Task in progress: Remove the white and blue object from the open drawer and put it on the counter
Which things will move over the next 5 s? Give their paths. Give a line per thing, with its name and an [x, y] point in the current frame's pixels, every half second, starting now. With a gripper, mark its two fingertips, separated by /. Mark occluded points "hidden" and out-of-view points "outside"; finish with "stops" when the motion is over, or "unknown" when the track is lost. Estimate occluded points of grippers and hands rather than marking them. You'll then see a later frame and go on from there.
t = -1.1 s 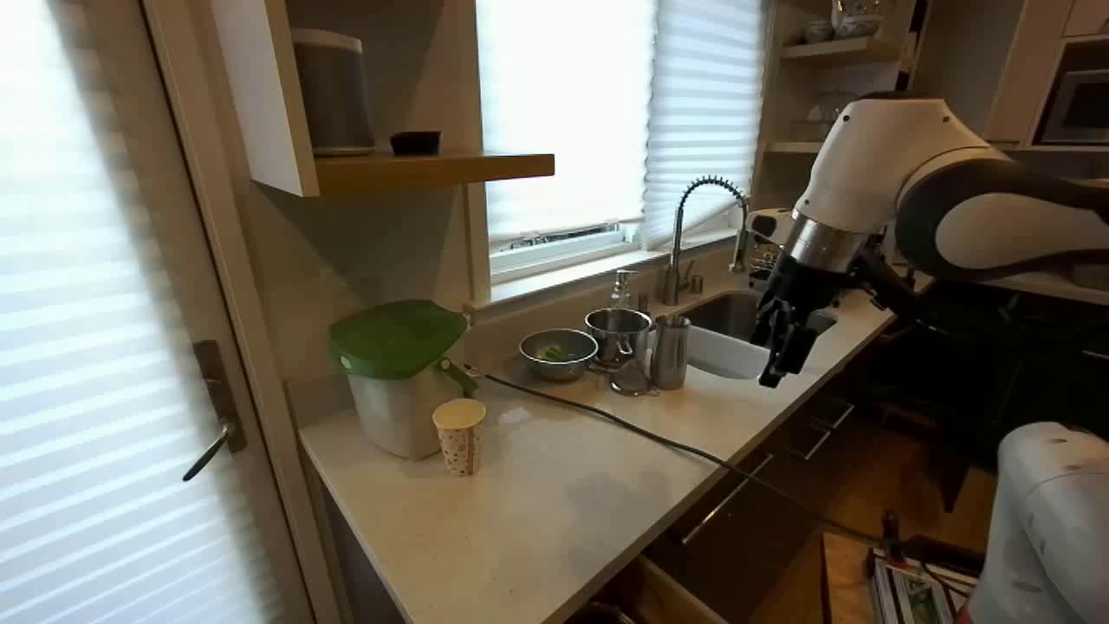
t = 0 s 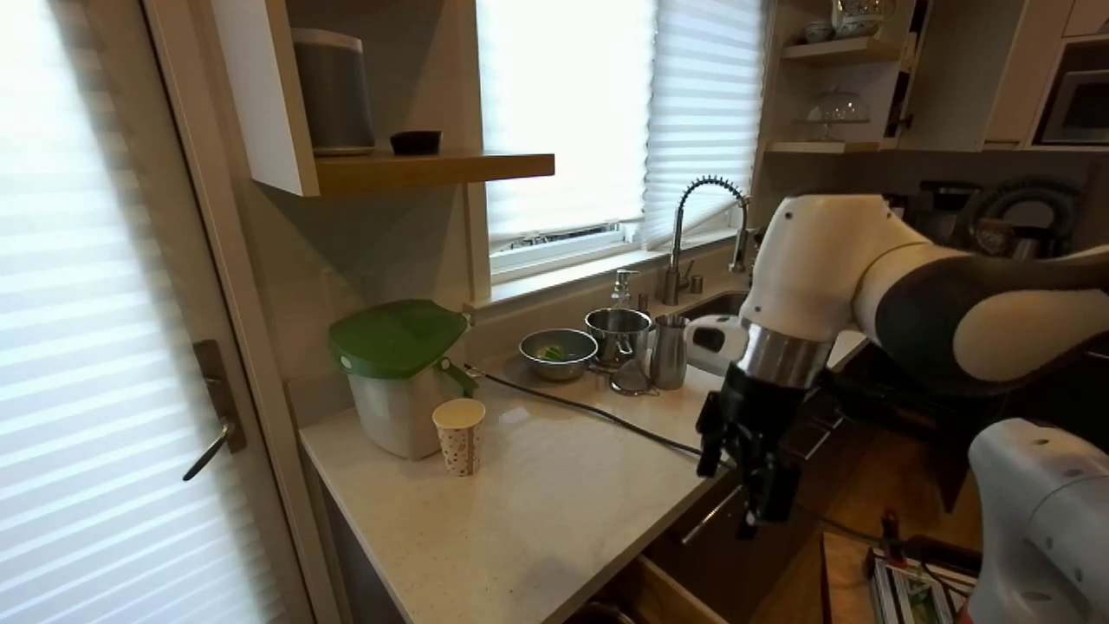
gripper: [704, 475]/[738, 530] [676, 617]/outside outside outside outside outside outside outside outside outside [568, 608]/outside

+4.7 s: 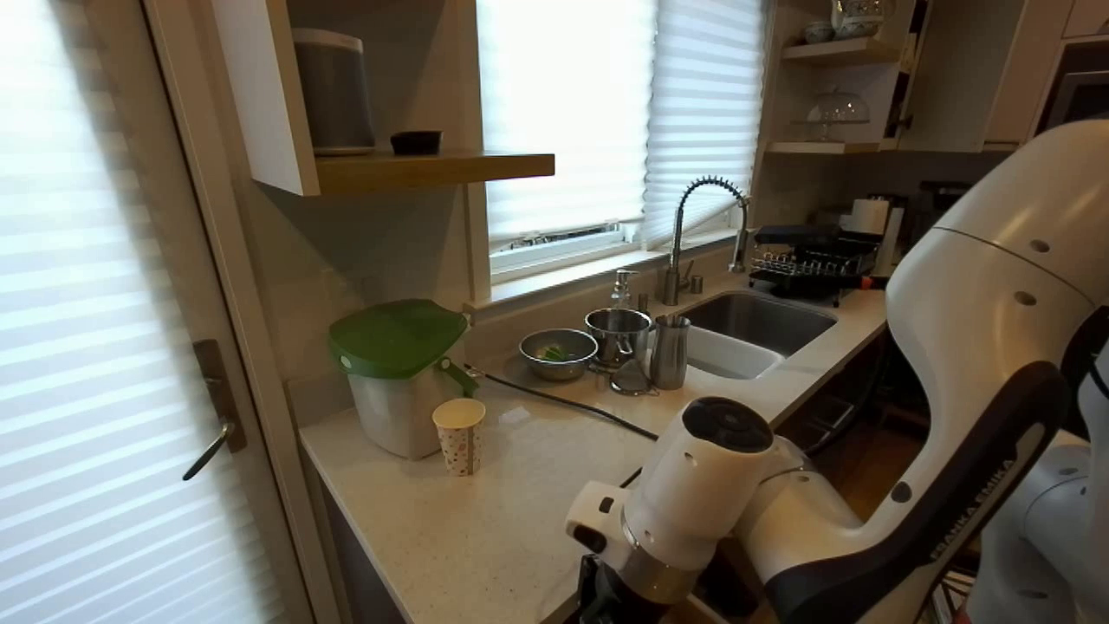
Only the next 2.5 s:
gripper: outside [561, 555]/[564, 581] [586, 493]/[581, 512] [590, 489]/[581, 503] [589, 484]/[571, 502] [593, 443]/[560, 472]

